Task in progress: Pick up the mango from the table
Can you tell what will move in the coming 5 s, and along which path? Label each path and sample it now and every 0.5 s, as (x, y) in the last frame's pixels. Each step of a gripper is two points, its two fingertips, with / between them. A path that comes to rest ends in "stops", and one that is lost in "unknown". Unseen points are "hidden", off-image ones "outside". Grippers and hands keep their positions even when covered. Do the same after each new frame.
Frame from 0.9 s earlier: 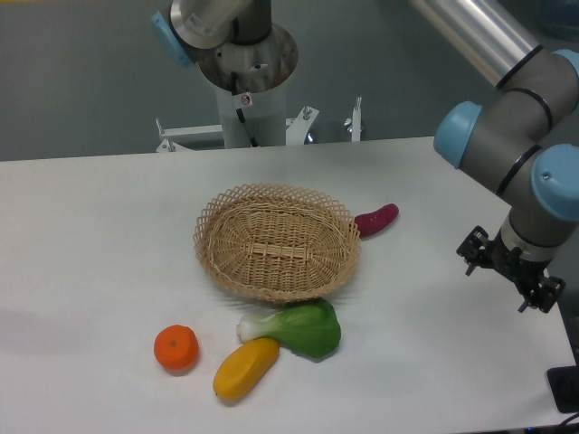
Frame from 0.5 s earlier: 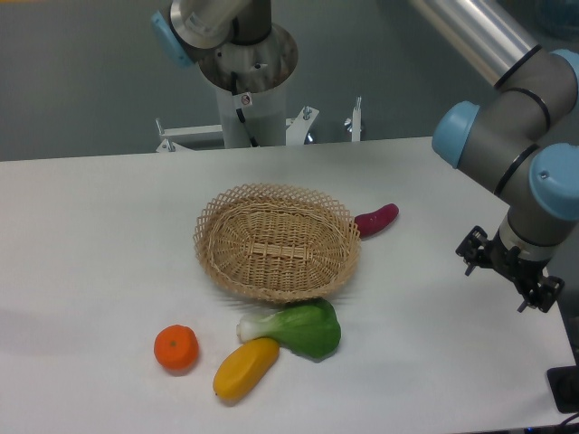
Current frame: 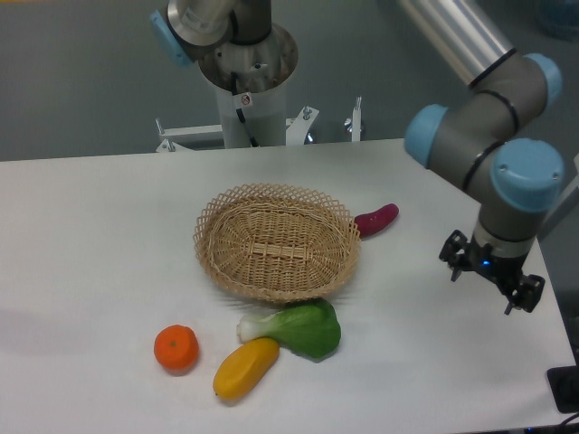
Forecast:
yellow mango: (246, 369) (246, 369) (246, 369) (246, 369) (246, 369) (249, 373) (257, 376) (299, 370) (383, 347) (450, 322) (474, 313)
gripper: (504, 307)/(456, 277) (436, 338)/(385, 312) (348, 359)/(302, 331) (295, 371)/(252, 343) (273, 375)/(231, 347) (273, 380)/(234, 355) (257, 379)/(246, 373) (305, 366)/(292, 360) (397, 346)/(383, 340) (466, 319)/(452, 310) (491, 307)/(477, 297)

